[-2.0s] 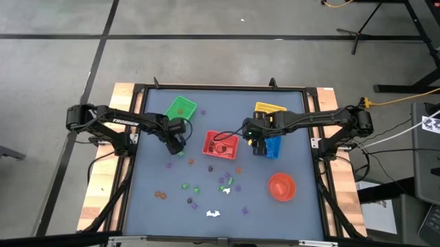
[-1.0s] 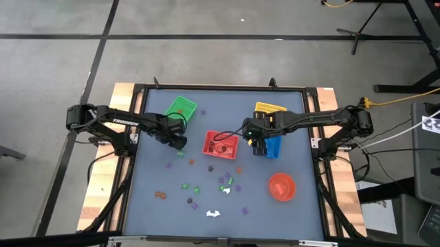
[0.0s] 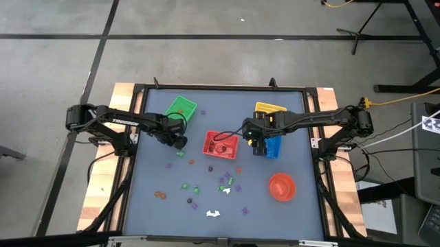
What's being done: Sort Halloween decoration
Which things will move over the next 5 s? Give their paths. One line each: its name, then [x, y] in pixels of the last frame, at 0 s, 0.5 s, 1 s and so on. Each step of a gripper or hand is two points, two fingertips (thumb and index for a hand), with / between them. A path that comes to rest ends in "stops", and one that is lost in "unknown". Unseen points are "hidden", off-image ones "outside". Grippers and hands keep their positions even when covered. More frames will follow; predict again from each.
white ghost figure: hidden hidden hidden [210, 123] hidden hidden hidden hidden hidden hidden [261, 113]
robot's left gripper: [170, 143]/[171, 143] [171, 142]/[172, 143] [184, 141]/[185, 142] [214, 122]/[215, 123] [240, 110]/[241, 111] [267, 111]/[268, 113] [267, 113]/[269, 115] [266, 111]/[270, 117] [266, 110]/[270, 116] [269, 112]/[272, 120] [267, 114]/[270, 123]
robot's right gripper: [252, 141]/[253, 130] [252, 141]/[253, 130] [262, 141]/[262, 130] [267, 135]/[267, 123] stops

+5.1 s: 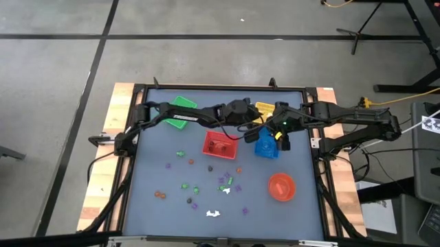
robot's left gripper: [264, 116]/[266, 125] [237, 130]/[237, 140] [204, 147]/[203, 157] [193, 161]/[192, 170] [193, 158]/[193, 167] [191, 159]/[191, 167] stops

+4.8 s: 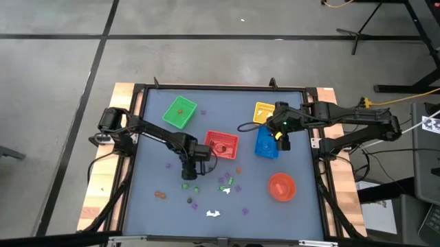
passerby's hand: outside outside outside outside [26, 10]/[28, 16] [56, 23]/[57, 29] [146, 44]/[145, 50] [206, 50]/[203, 55] [279, 56]/[275, 61] [359, 66]/[352, 71] [382, 71]/[388, 74]
robot's left gripper: [191, 162]/[191, 165] [192, 159]/[192, 163] [189, 137]/[190, 141] [182, 114]/[183, 118] [177, 106]/[178, 109] [177, 106]/[179, 109] [176, 104]/[180, 110] [175, 104]/[180, 111] [177, 103]/[181, 110] [187, 96]/[193, 102] [198, 91]/[203, 97]

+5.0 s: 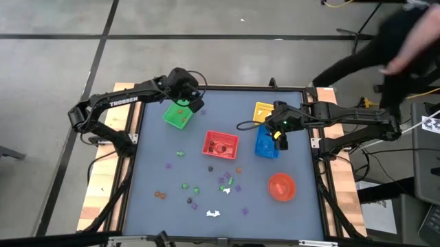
robot's left gripper: [198, 91]/[203, 97] [209, 90]/[212, 96] [203, 101]/[206, 107] [206, 105]/[207, 111] [203, 107]/[205, 114] [203, 109]/[204, 116] [203, 111]/[203, 115] [203, 111]/[203, 114] [203, 112]/[203, 115] [205, 112]/[206, 115] [207, 112]/[207, 114]

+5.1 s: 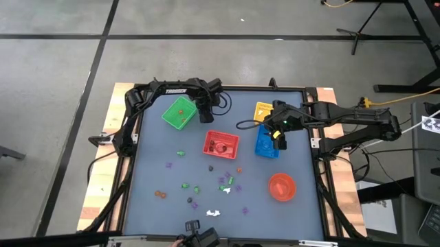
robot's left gripper: [207, 112]/[207, 113] [207, 112]/[207, 112] [207, 113]/[207, 113] [210, 115]/[210, 115] [220, 112]/[220, 112] [246, 125]/[246, 125] [261, 146]/[261, 146] [264, 147]/[264, 147] [264, 146]/[264, 146] [266, 142]/[265, 148] [266, 140]/[265, 150]

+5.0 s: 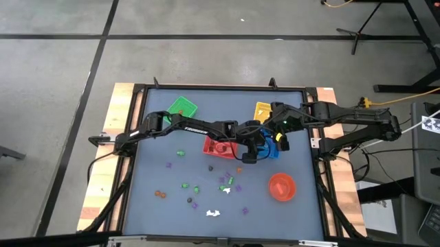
robot's left gripper: [266, 140]/[265, 150] [266, 140]/[265, 149] [262, 145]/[260, 154] [236, 151]/[234, 160] [199, 151]/[198, 160] [178, 154]/[179, 162] [180, 148]/[182, 156] [180, 150]/[182, 157] [181, 152]/[181, 155] [182, 152]/[182, 154] [192, 151]/[192, 153]
robot's right gripper: [265, 136]/[264, 124] [265, 136]/[264, 124] [266, 136]/[264, 124] [266, 136]/[264, 124] [272, 145]/[271, 134] [267, 147]/[267, 137] [257, 145]/[257, 135] [255, 147]/[256, 137] [255, 148]/[255, 138] [255, 148]/[255, 138] [252, 146]/[252, 136]

